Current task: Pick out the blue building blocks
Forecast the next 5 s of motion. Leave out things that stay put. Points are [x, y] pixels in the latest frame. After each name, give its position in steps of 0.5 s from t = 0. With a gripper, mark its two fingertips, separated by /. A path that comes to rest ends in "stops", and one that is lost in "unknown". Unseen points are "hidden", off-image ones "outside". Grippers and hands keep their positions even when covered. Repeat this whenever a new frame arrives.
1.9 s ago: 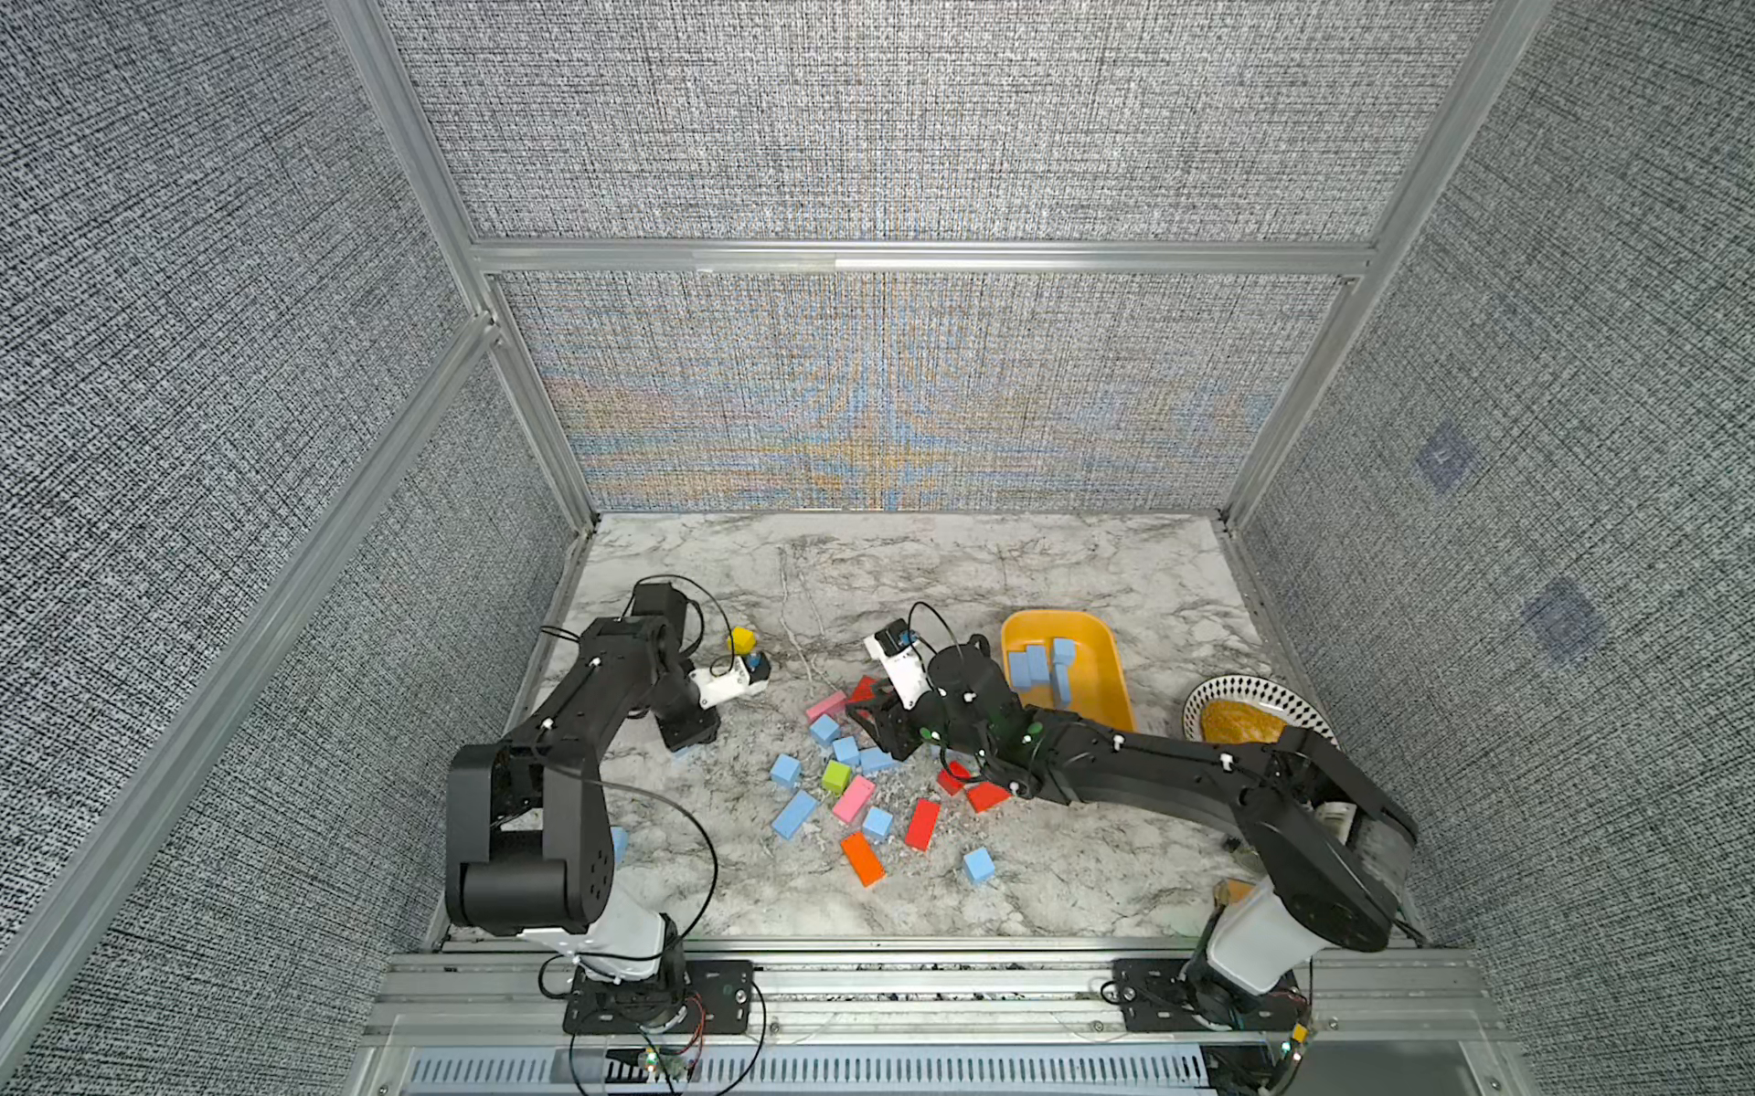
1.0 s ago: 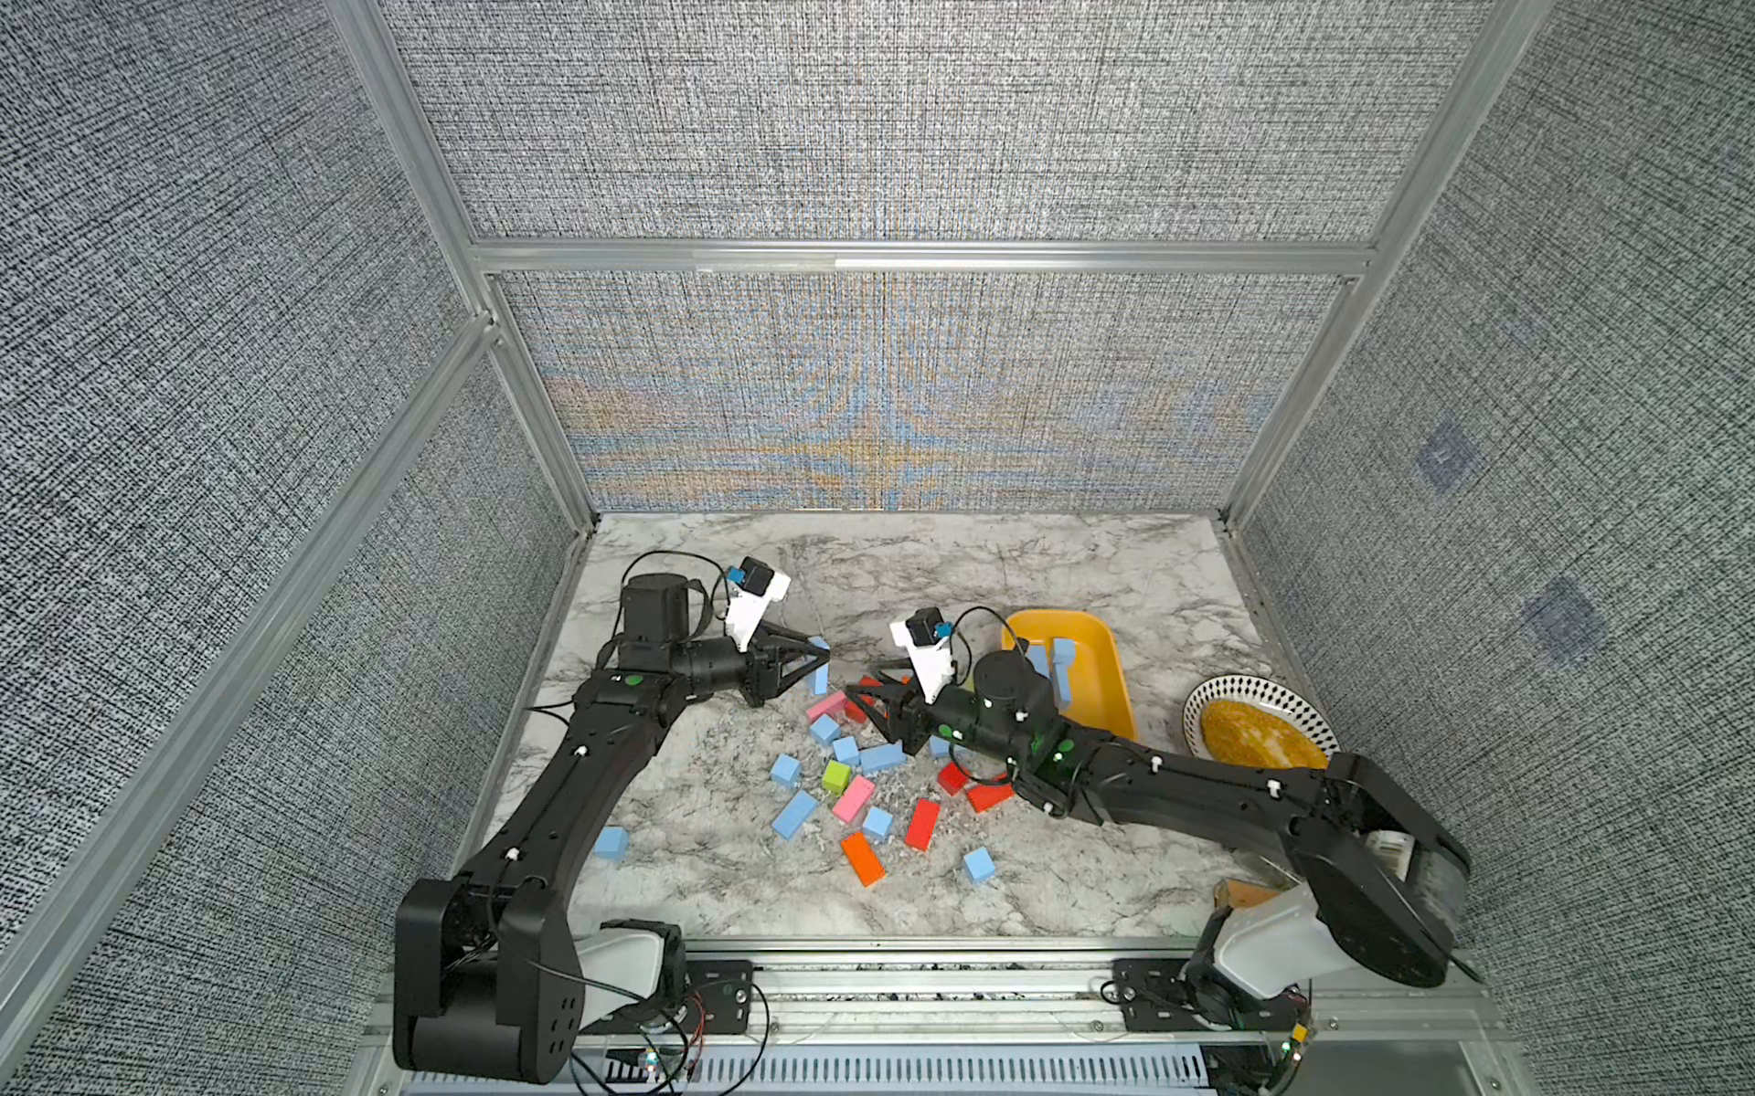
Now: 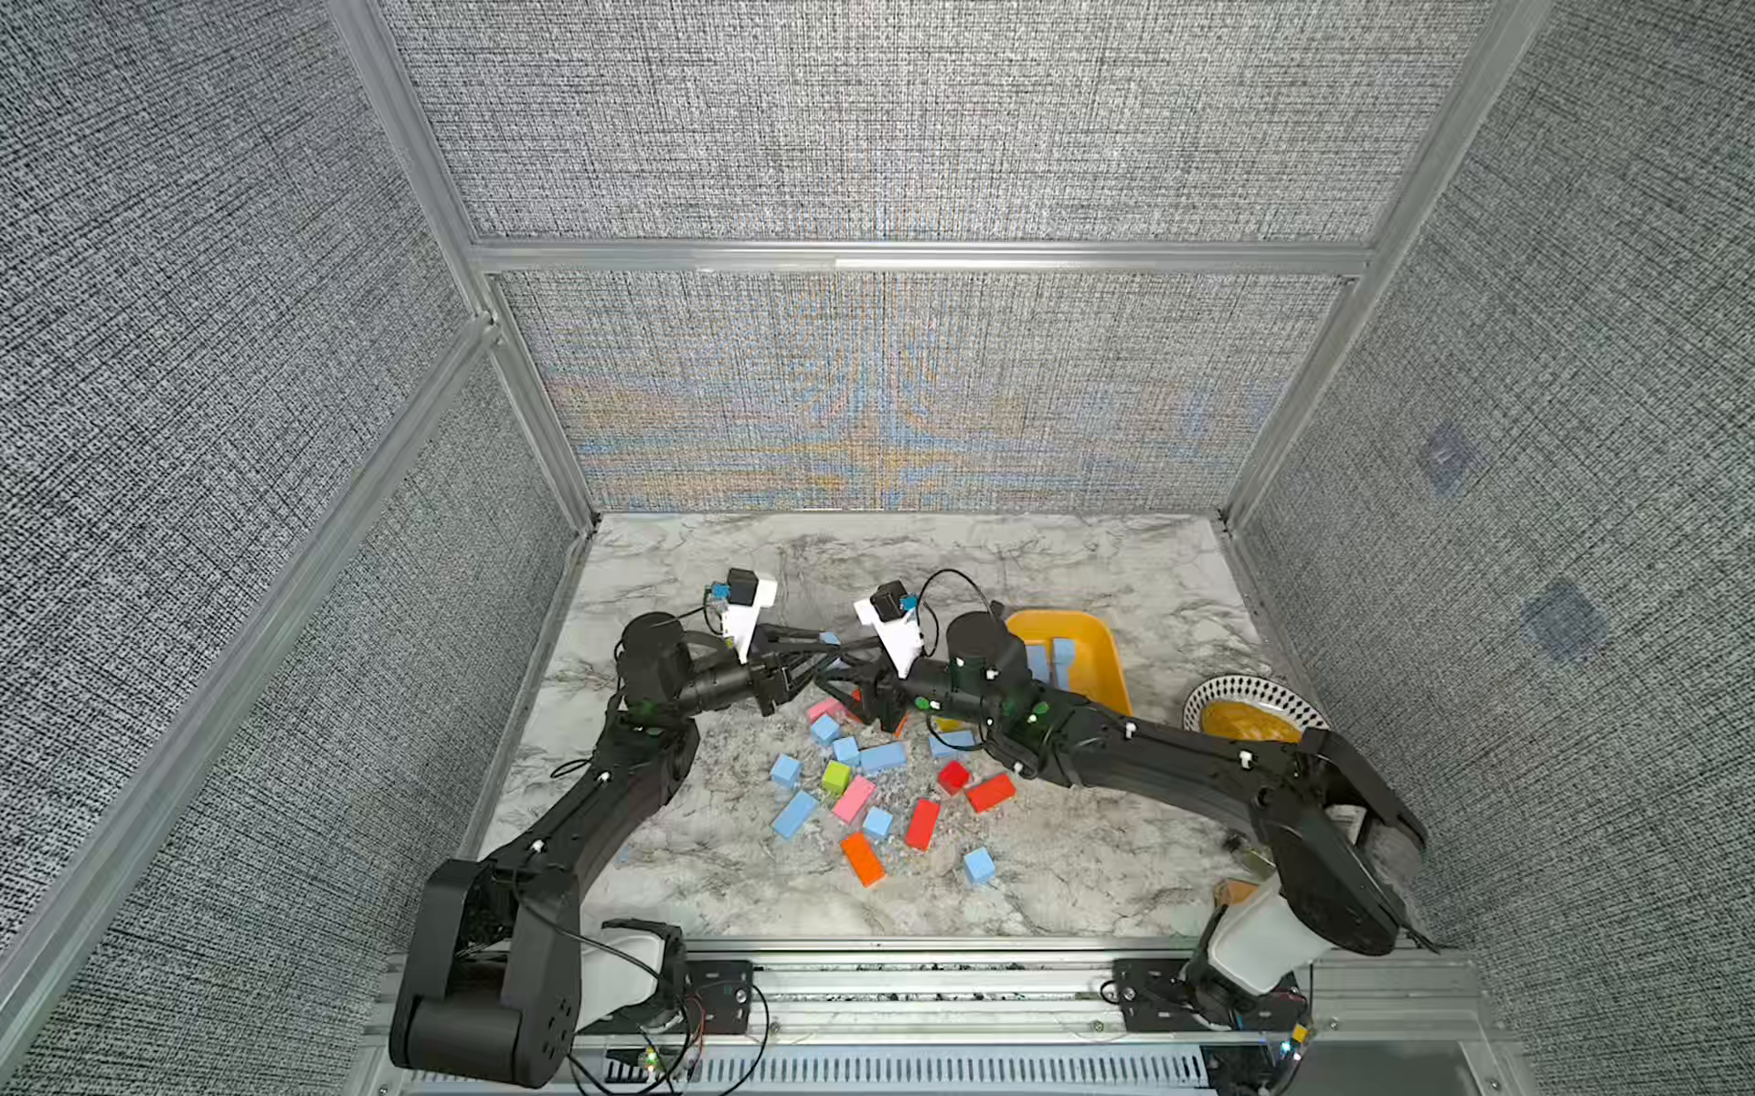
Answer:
light blue rectangular block: [834, 658] [842, 652] [842, 655] [843, 666] [845, 673] [851, 666] [875, 647] [1039, 663] [1071, 672] stops
robot's left gripper: [834, 640]/[842, 650] [844, 638]/[851, 650] [842, 636]/[850, 646] [846, 643]/[854, 653] [843, 654]/[852, 663] [842, 650]/[852, 659] [832, 643]/[858, 661] [820, 655]/[860, 679] stops
robot's right gripper: [810, 681]/[828, 658] [823, 678]/[839, 656] [824, 676]/[845, 657] [834, 678]/[858, 661] [828, 690]/[852, 676] [828, 681]/[846, 674] [866, 655]/[875, 653] [1051, 657]/[1060, 658] [1077, 672]/[1087, 672] [1064, 678]/[1077, 678] [1010, 653]/[1035, 648]

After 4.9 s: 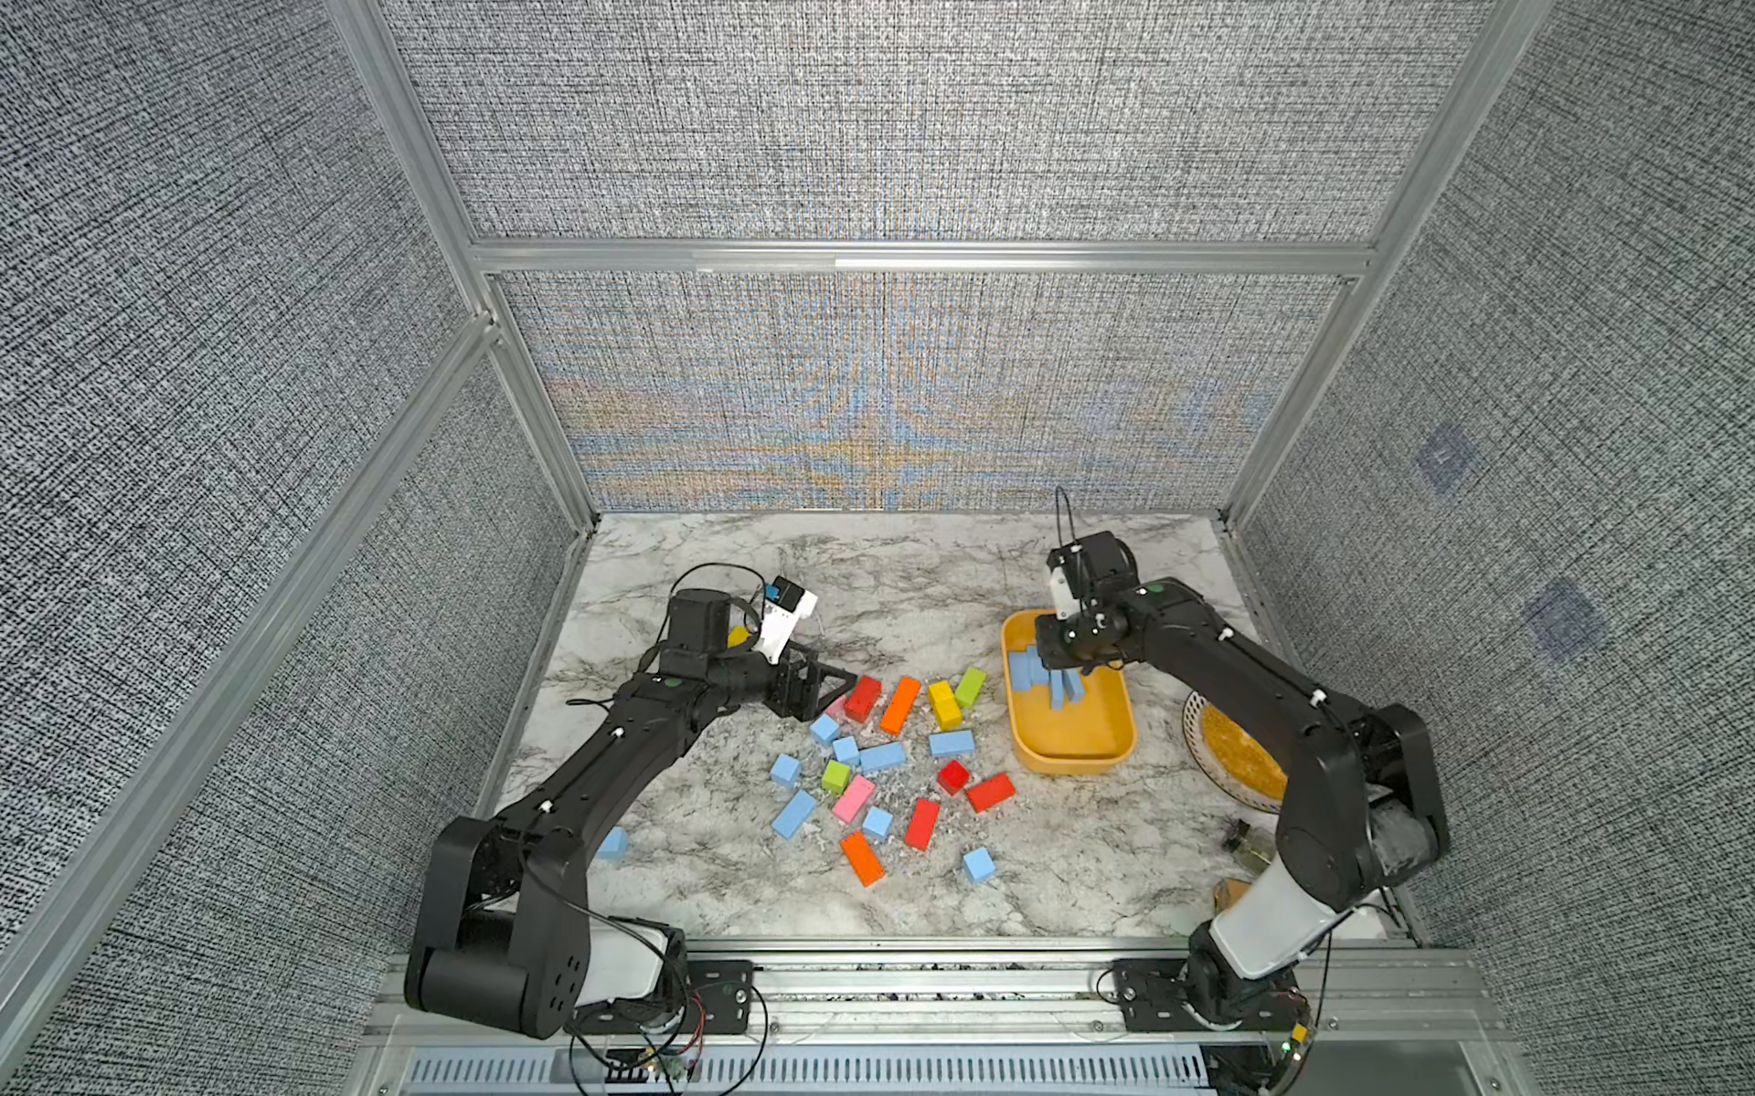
light blue cube: [784, 770] [784, 770] [784, 770] [789, 770] [807, 735] [840, 714] [852, 710] [865, 703] [990, 672] [1075, 652] hidden
robot's left gripper: [817, 655]/[854, 680] [808, 671]/[830, 718] [798, 734]/[786, 785] [798, 750]/[783, 790] [802, 737]/[796, 759] [842, 702]/[845, 726] [847, 706]/[850, 730] [849, 693]/[854, 731] [854, 686]/[865, 734] [850, 682]/[866, 726] [831, 676]/[845, 725]
robot's right gripper: [1038, 651]/[1062, 648] [891, 691]/[915, 680] [893, 695]/[918, 685] [902, 700]/[927, 691] [912, 698]/[936, 690] [854, 694]/[871, 689] [834, 712]/[848, 711] [847, 698]/[857, 698] [1030, 637]/[1048, 638] [1079, 645]/[1101, 643] [1032, 632]/[1064, 627]

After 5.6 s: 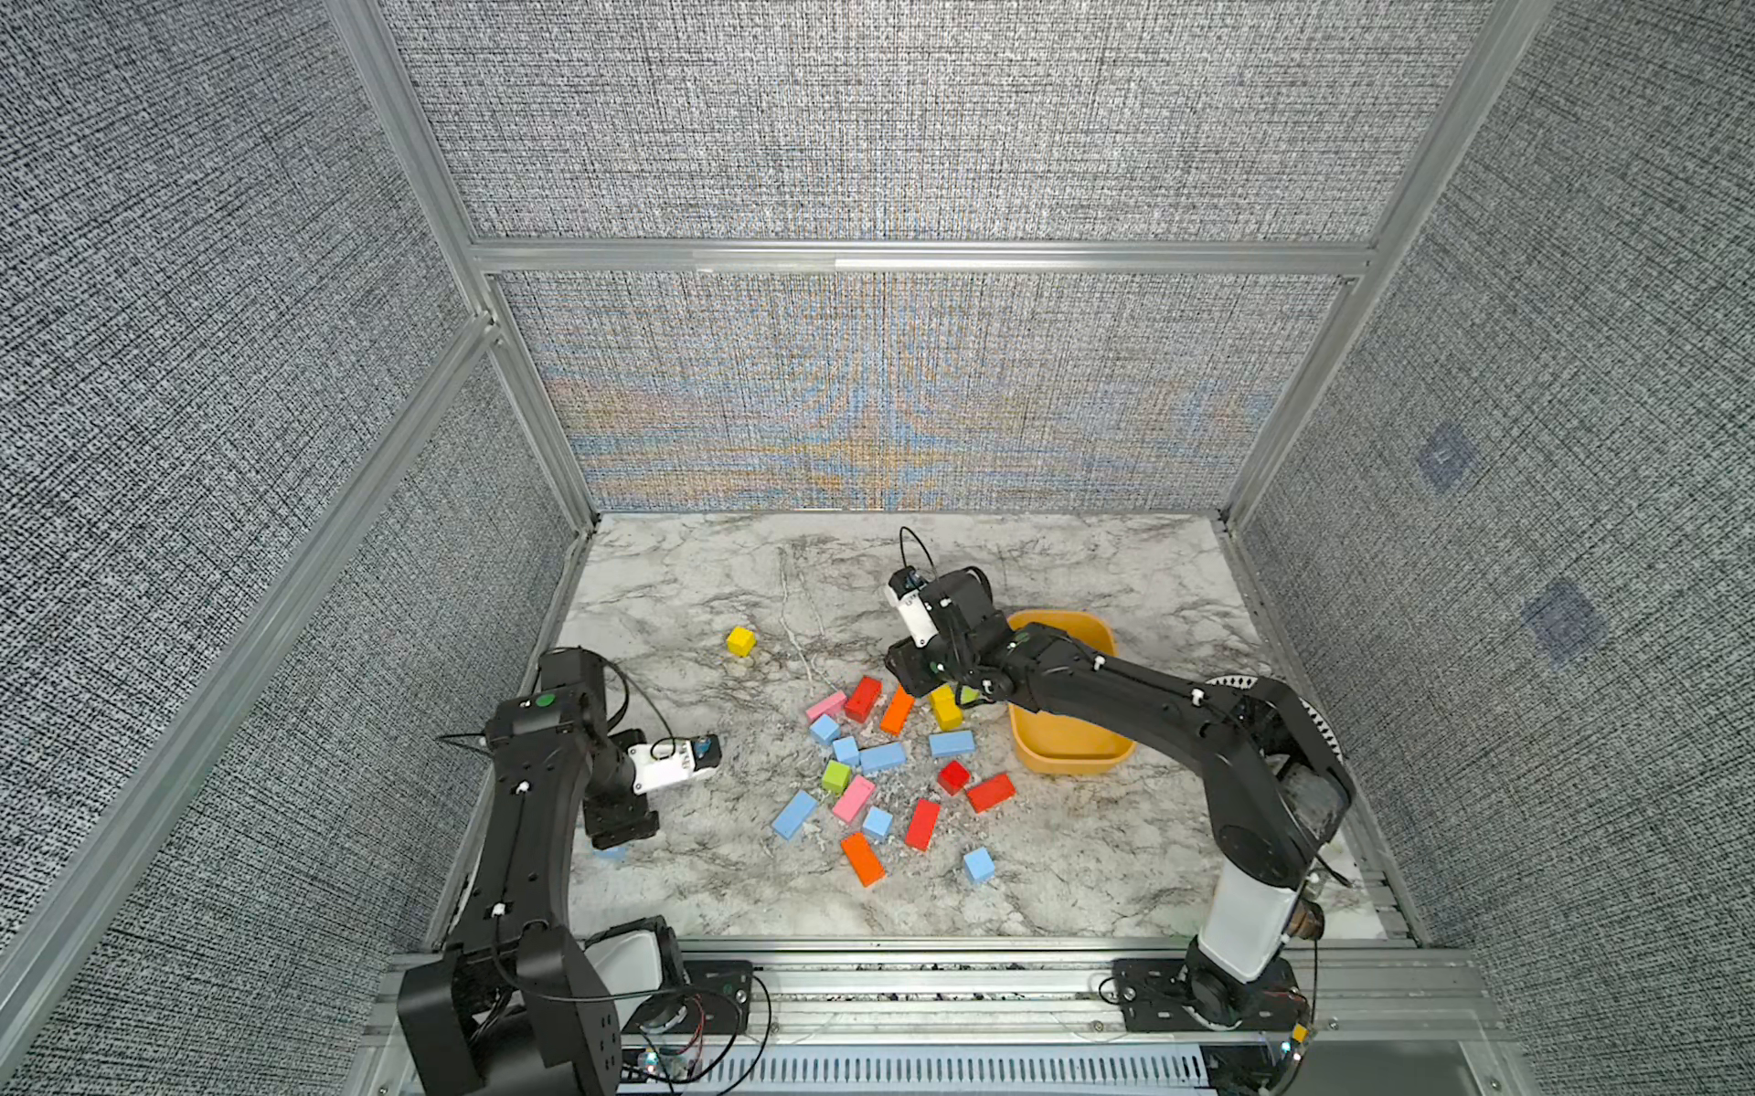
light blue rectangular block: [609, 847] hidden hidden hidden [745, 729] [797, 717] [818, 715] [858, 700] [922, 674] [1023, 688] [1036, 693]
robot's left gripper: [640, 778]/[648, 834] [616, 823]/[615, 876] [608, 824]/[607, 864] [621, 806]/[622, 830] [759, 700]/[762, 723] [809, 703]/[811, 726] [812, 699]/[814, 723] [814, 691]/[818, 723] [827, 655]/[835, 712] [847, 666]/[864, 714] [842, 666]/[862, 715]
robot's right gripper: [884, 662]/[911, 648] [857, 657]/[884, 642] [841, 657]/[869, 642] [842, 653]/[870, 638] [847, 663]/[871, 654] [798, 691]/[818, 688] [794, 702]/[816, 699] [804, 699]/[816, 697] [878, 667]/[892, 667] [1038, 682]/[1056, 684] [1030, 680]/[1056, 680]

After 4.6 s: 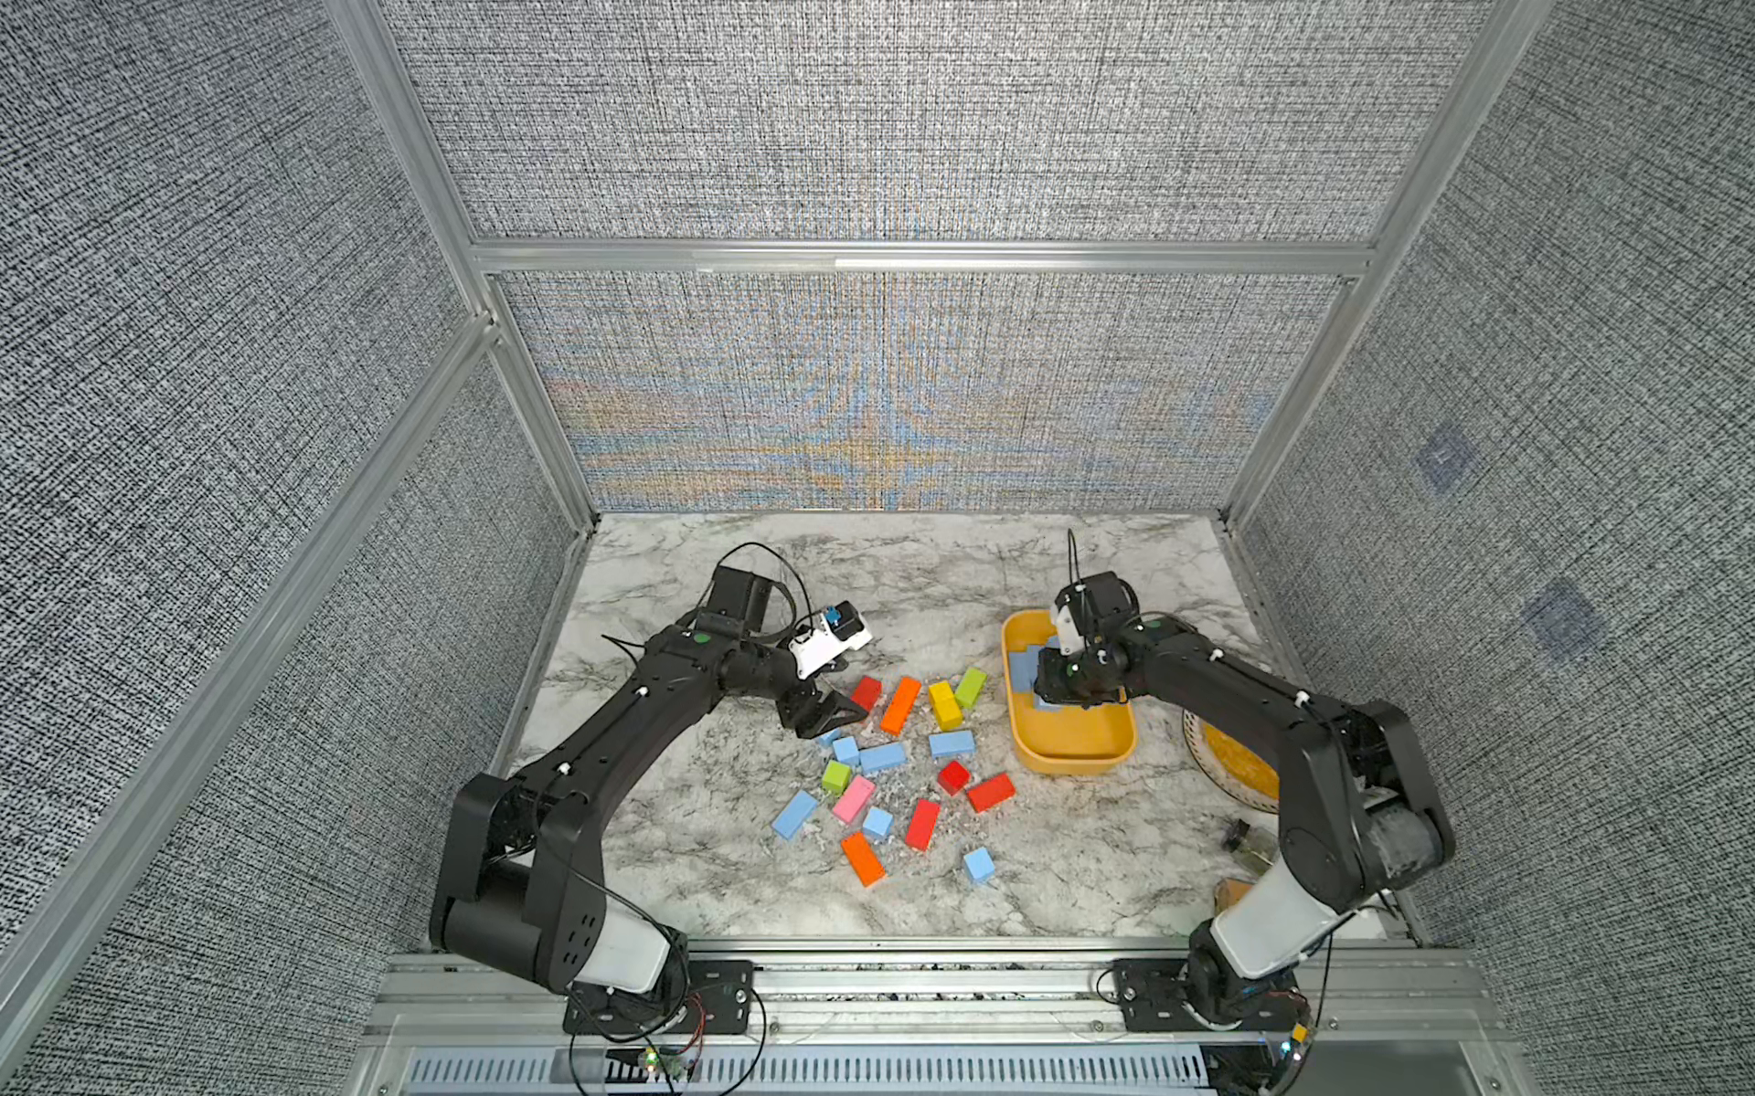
light blue cube: [823, 729] [823, 729] [823, 729] [823, 729] [823, 729] hidden hidden [823, 729] hidden hidden [867, 664]
robot's left gripper: [846, 667]/[864, 714] [841, 666]/[861, 715] [824, 666]/[849, 718] [768, 650]/[811, 692] [723, 646]/[779, 676] [723, 657]/[780, 683] [717, 651]/[775, 673] [708, 648]/[768, 667] [702, 648]/[763, 667] [719, 655]/[776, 677] [744, 652]/[795, 678]
robot's right gripper: [1037, 687]/[1056, 688] [1030, 677]/[1059, 677] [975, 655]/[1006, 650] [870, 667]/[898, 653] [808, 702]/[833, 683] [800, 723]/[824, 701] [792, 732]/[816, 707] [818, 750]/[843, 726] [817, 736]/[840, 718] [813, 715]/[828, 704] [852, 669]/[869, 659]

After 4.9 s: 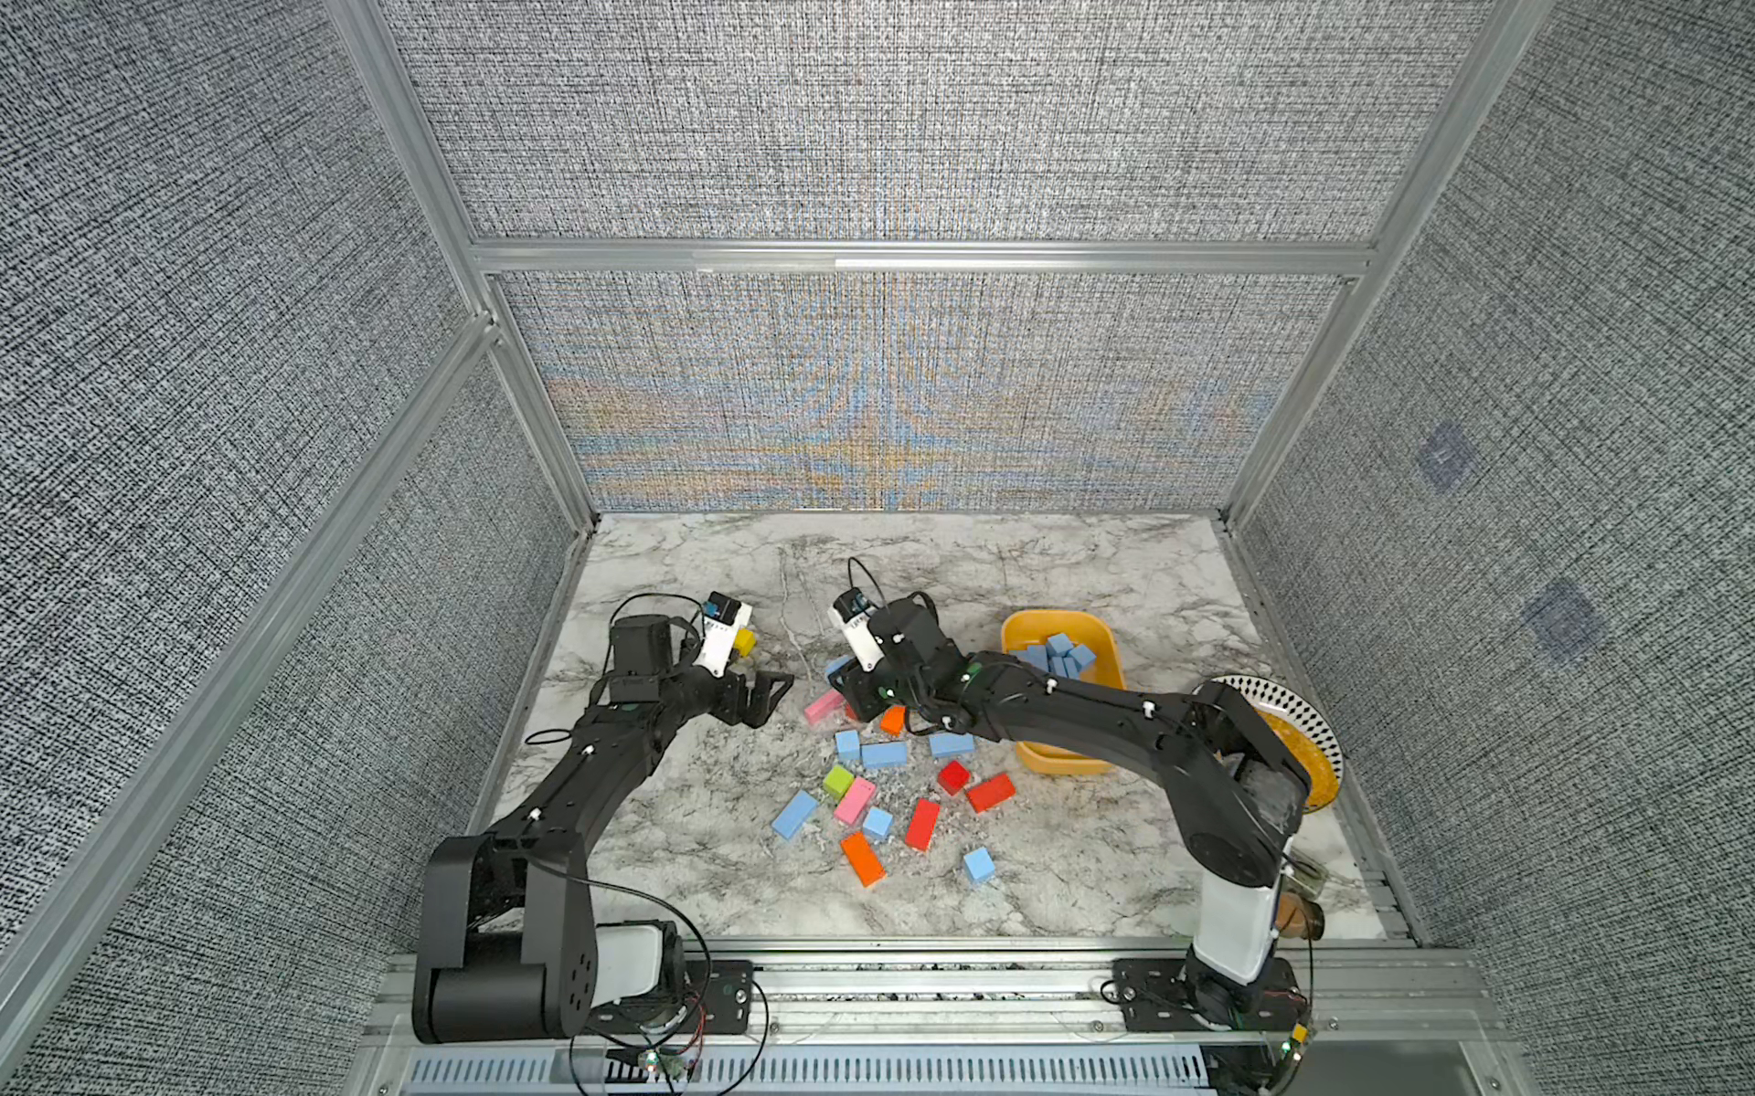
light blue cube: [836, 669] [990, 644] [1078, 652] [1048, 658] [1039, 666] [1039, 668] hidden hidden hidden hidden hidden
light blue rectangular block: [795, 814] [795, 814] [795, 814] [795, 814] [795, 814] [795, 814] [795, 814] [795, 814] [798, 812] [817, 790] [850, 729]
robot's left gripper: [738, 654]/[790, 679] [808, 637]/[851, 671] [862, 599]/[907, 627] [864, 611]/[911, 635] [853, 605]/[904, 629] [837, 591]/[889, 622] [805, 704]/[808, 772] [811, 767]/[777, 834] [815, 785]/[782, 838] [820, 765]/[802, 803] [857, 705]/[860, 749]
robot's right gripper: [833, 677]/[849, 667] [976, 641]/[995, 637] [1071, 653]/[1090, 655] [1042, 659]/[1061, 659] [1037, 647]/[1059, 646] [1017, 624]/[1053, 622] [923, 651]/[955, 640] [919, 674]/[950, 664] [920, 680]/[950, 669] [928, 679]/[959, 668] [874, 692]/[897, 686]

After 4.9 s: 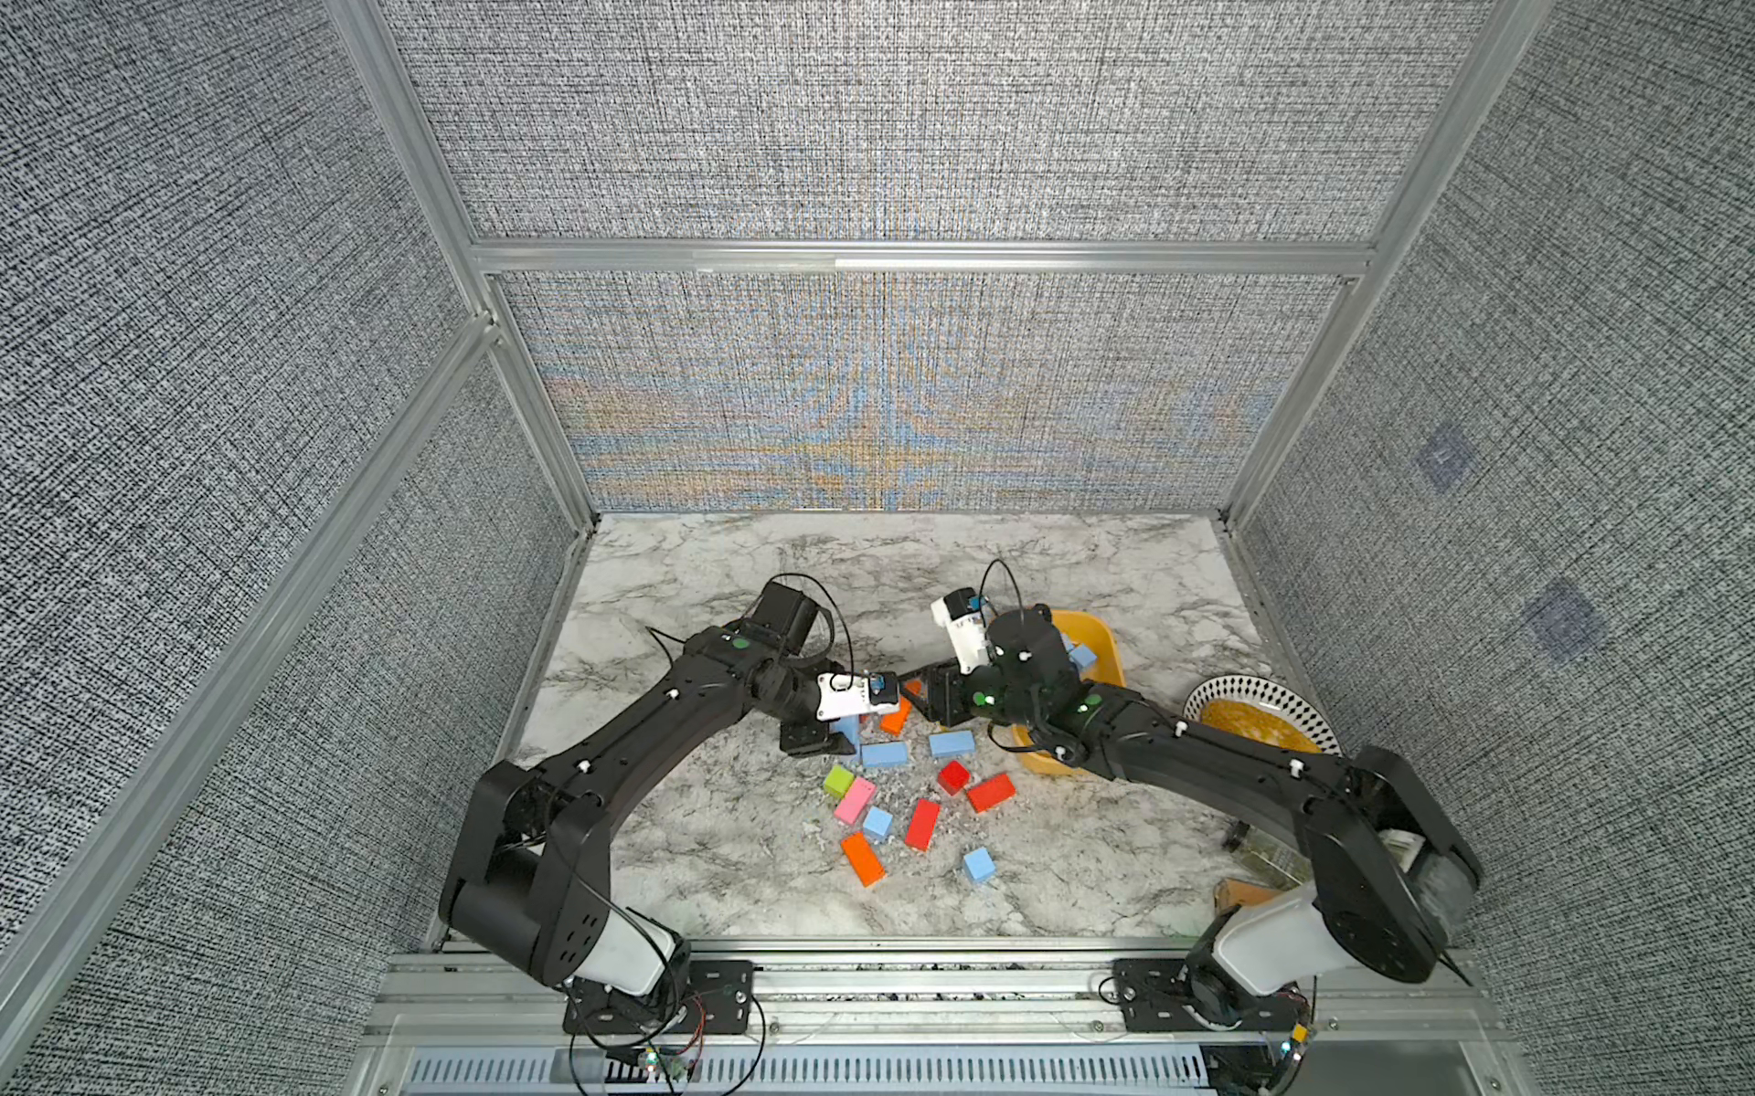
light blue rectangular block: [847, 729] [863, 731] [900, 721] [976, 682] [1041, 636] [1081, 677] [1097, 696] hidden [1097, 696] stops
robot's left gripper: [851, 705]/[851, 750] [867, 713]/[875, 757] [871, 712]/[878, 758] [850, 672]/[872, 741] [831, 621]/[862, 671] [830, 630]/[865, 670] [821, 644]/[860, 682] [775, 670]/[828, 696] [721, 676]/[782, 679] [707, 688]/[770, 683] [694, 687]/[757, 677]
robot's right gripper: [893, 683]/[917, 676] [853, 737]/[875, 735] [853, 734]/[859, 734] [925, 681]/[932, 681] [1033, 631]/[1044, 632] [1080, 666]/[1093, 666] [1062, 645]/[1094, 648] [900, 670]/[929, 667] [826, 736]/[854, 731] [822, 746]/[853, 742] [822, 752]/[855, 747]

